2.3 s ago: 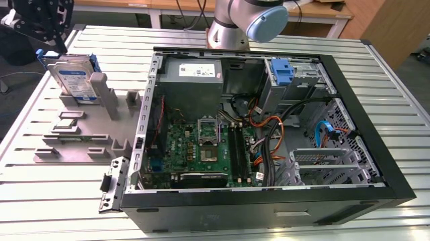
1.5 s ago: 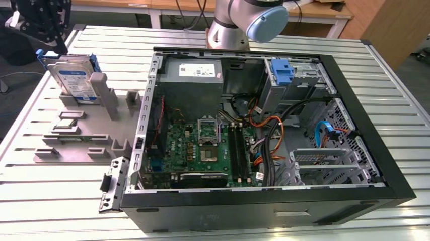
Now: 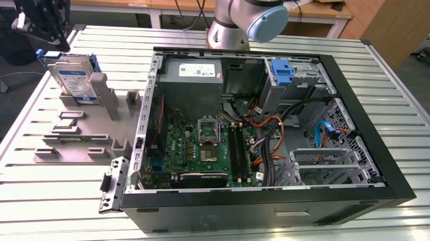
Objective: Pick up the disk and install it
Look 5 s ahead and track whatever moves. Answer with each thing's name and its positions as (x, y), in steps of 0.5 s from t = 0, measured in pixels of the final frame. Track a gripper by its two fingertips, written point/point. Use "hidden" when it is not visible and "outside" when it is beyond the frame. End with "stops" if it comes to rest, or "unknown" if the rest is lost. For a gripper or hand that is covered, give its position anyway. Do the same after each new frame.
gripper: (66, 52)/(66, 52) (66, 52)/(66, 52) (65, 53)/(65, 53) (65, 54)/(65, 54) (68, 51)/(63, 57) (70, 49)/(61, 59) (70, 48)/(60, 59) stops

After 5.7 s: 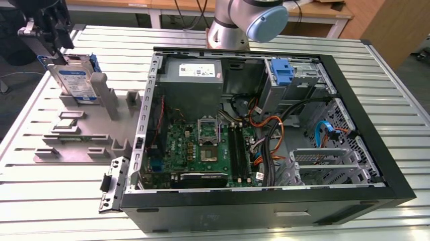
gripper: (70, 50)/(62, 65) (71, 52)/(64, 68) (72, 55)/(65, 70) (72, 56)/(67, 72) (73, 58)/(68, 73) stops

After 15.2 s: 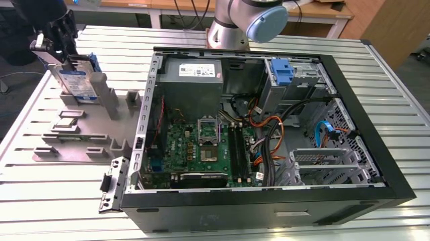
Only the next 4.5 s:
hard disk in blue caddy: (75, 78) (75, 78) (74, 78) (74, 78) (74, 78) (74, 78) (73, 75) (71, 71) (68, 66) (65, 62)
gripper: (76, 62)/(71, 72) (76, 62)/(71, 72) (76, 63)/(72, 70) (76, 63)/(72, 70) (76, 63)/(72, 70) (76, 63)/(72, 70) (75, 61)/(71, 69) (72, 56)/(68, 63) (69, 49)/(65, 57) (66, 43)/(61, 51)

